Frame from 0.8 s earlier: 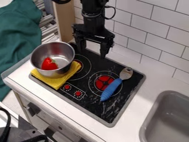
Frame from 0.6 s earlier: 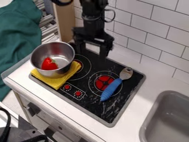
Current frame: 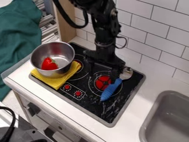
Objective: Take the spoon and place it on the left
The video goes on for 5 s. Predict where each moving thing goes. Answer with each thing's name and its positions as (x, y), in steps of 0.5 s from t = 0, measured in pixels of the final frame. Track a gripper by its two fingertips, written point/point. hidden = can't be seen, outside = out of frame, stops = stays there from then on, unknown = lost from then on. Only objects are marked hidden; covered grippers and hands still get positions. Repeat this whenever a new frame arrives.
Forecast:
blue-handled spoon: (116, 84) (116, 84) (116, 84) (116, 84) (115, 84) (110, 84) (96, 79) (86, 79) (82, 82) (82, 84) (82, 84)
black robot gripper: (91, 76)/(113, 84) (97, 81)/(119, 90) (99, 87)/(121, 96) (102, 89)/(120, 96) (106, 87)/(117, 92) (100, 88)/(111, 92) (86, 84)/(97, 88) (76, 83)/(86, 87) (68, 82)/(83, 89) (67, 77)/(88, 86) (77, 72)/(99, 80)

